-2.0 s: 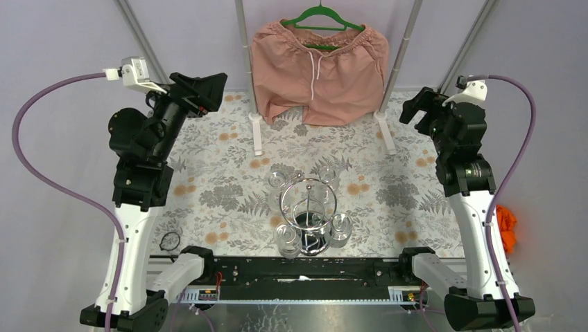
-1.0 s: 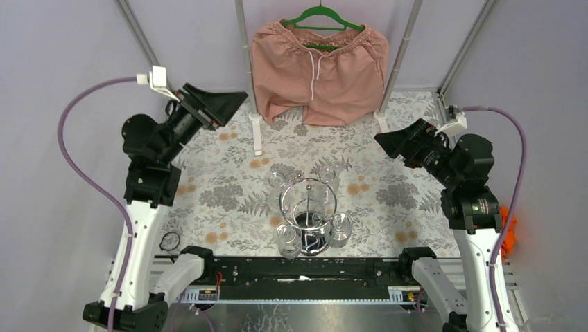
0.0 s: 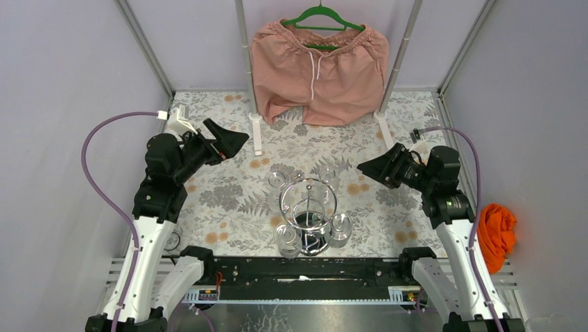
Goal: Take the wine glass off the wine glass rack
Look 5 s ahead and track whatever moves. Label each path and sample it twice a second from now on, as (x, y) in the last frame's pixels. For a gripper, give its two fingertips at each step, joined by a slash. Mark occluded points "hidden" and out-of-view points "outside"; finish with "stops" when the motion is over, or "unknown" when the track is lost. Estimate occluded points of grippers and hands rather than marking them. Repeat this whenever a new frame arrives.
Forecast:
robot's right gripper: (358, 166)/(364, 170) (341, 171)/(346, 174) (334, 173)/(338, 175) (334, 172)/(336, 173) (336, 172)/(337, 173) (336, 172)/(336, 172) (336, 174)/(336, 174) stops

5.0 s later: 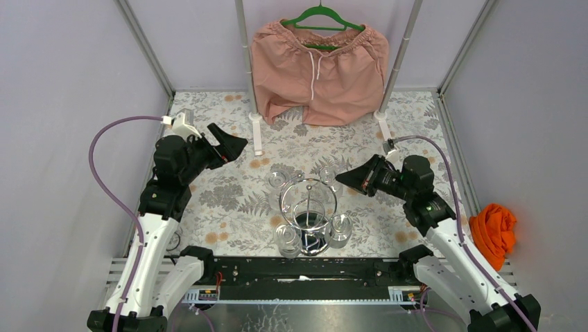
clear wine glass: (324, 185) (325, 185) (325, 183) (326, 181) (327, 178) (329, 173) (330, 171) (329, 166) (325, 153) (317, 136) (311, 122)
robot's left gripper: (229, 147)/(247, 140) (229, 147)/(247, 141) (229, 148)/(248, 141) (229, 148)/(248, 141) (229, 148)/(248, 141) (229, 148)/(248, 141) (230, 148)/(248, 141) (232, 147)/(251, 140) (241, 140)/(258, 133) (255, 119)/(267, 114) (273, 115)/(273, 112)
robot's right gripper: (337, 177)/(337, 177) (336, 177)/(336, 177) (339, 174)/(339, 174) (338, 173)/(338, 173) (338, 171)/(338, 171) (338, 167)/(338, 167) (339, 164)/(339, 164) (338, 159)/(338, 159) (333, 143)/(333, 143) (326, 124)/(326, 124) (323, 115)/(323, 115)

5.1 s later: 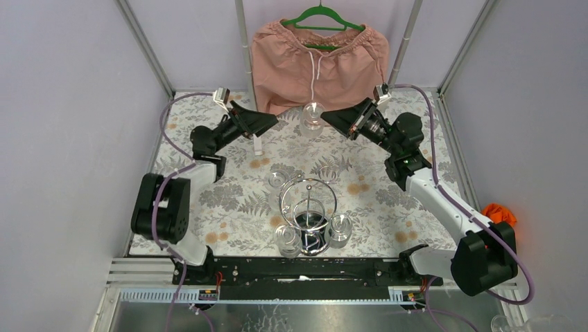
clear wine glass: (311, 120) (305, 113) (302, 109) (299, 108) (294, 110) (289, 112) (287, 115) (284, 112) (265, 94) hidden hidden
robot's left gripper: (275, 117)/(273, 113) (281, 112)/(275, 111) (283, 114)/(277, 112) (295, 112)/(288, 111) (291, 110)/(284, 111) (292, 111)/(287, 112) (286, 113)/(285, 113) (290, 115)/(290, 115) (268, 86)/(270, 86) (229, 79)/(232, 78) (219, 103)/(222, 102)
robot's right gripper: (323, 114)/(323, 114) (318, 107)/(318, 107) (318, 103)/(318, 103) (317, 103)/(317, 103) (319, 107)/(319, 107) (312, 110)/(312, 110) (310, 109)/(310, 109) (299, 119)/(298, 121) (310, 124)/(307, 127) (328, 123)/(327, 125) (336, 112)/(338, 114)

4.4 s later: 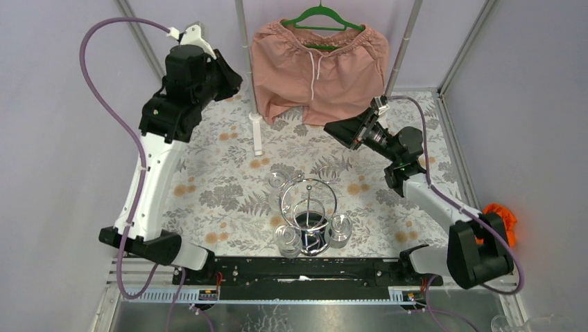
clear wine glass: hidden hidden (218, 128) (222, 136) (225, 146) stops
robot's left gripper: (235, 78)/(238, 77) (218, 100)/(220, 99) (222, 118)/(225, 117) (223, 132)/(225, 131) (230, 145)/(233, 144) (232, 139)/(234, 139) (232, 141)/(234, 140) (232, 143)/(235, 141) (223, 140)/(236, 135) (216, 122)/(231, 116) (233, 102)/(250, 95)
robot's right gripper: (326, 124)/(325, 126) (333, 113)/(334, 115) (346, 119)/(351, 121) (349, 123)/(355, 125) (348, 129)/(354, 131) (348, 130)/(354, 132) (348, 129)/(353, 132) (347, 131)/(353, 133) (346, 133)/(352, 135) (346, 135)/(351, 138) (345, 143)/(350, 146)

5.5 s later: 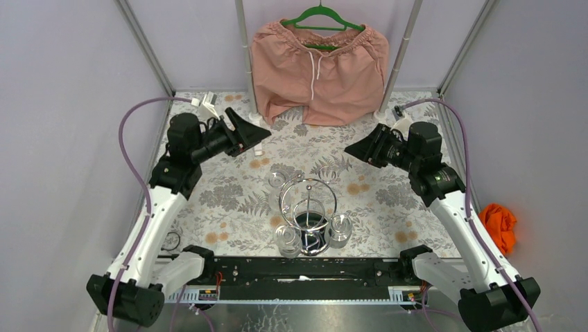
robot's left gripper: (262, 139)/(270, 131) (265, 160)/(271, 155) (265, 173)/(269, 169) (266, 181)/(268, 178) (268, 182)/(269, 180) (269, 185)/(270, 184) (270, 184)/(270, 184) (271, 184)/(271, 184) (272, 184)/(272, 184) (270, 182)/(270, 182) (270, 175)/(270, 175)

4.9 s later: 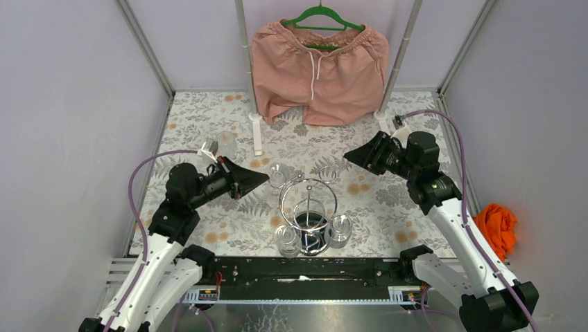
clear wine glass: (279, 183) (277, 179) (274, 173) (274, 157) (283, 133) (298, 114) (306, 111) (308, 109) (309, 109) (316, 108) (323, 106)
robot's left gripper: (270, 177)/(270, 177) (268, 170)/(268, 170) (262, 167)/(262, 167) (266, 157)/(266, 157) (278, 123)/(278, 123) (287, 101)/(287, 101) (283, 101)/(283, 101) (277, 101)/(277, 101) (283, 103)/(283, 103) (287, 104)/(287, 104) (286, 98)/(286, 98)
robot's right gripper: (345, 154)/(350, 157) (345, 155)/(349, 158) (344, 155)/(349, 158) (345, 155)/(350, 158) (347, 153)/(352, 156) (355, 136)/(359, 140) (356, 125)/(359, 129) (356, 120)/(353, 125) (350, 116)/(344, 121) (343, 116)/(337, 121) (351, 108)/(344, 110)

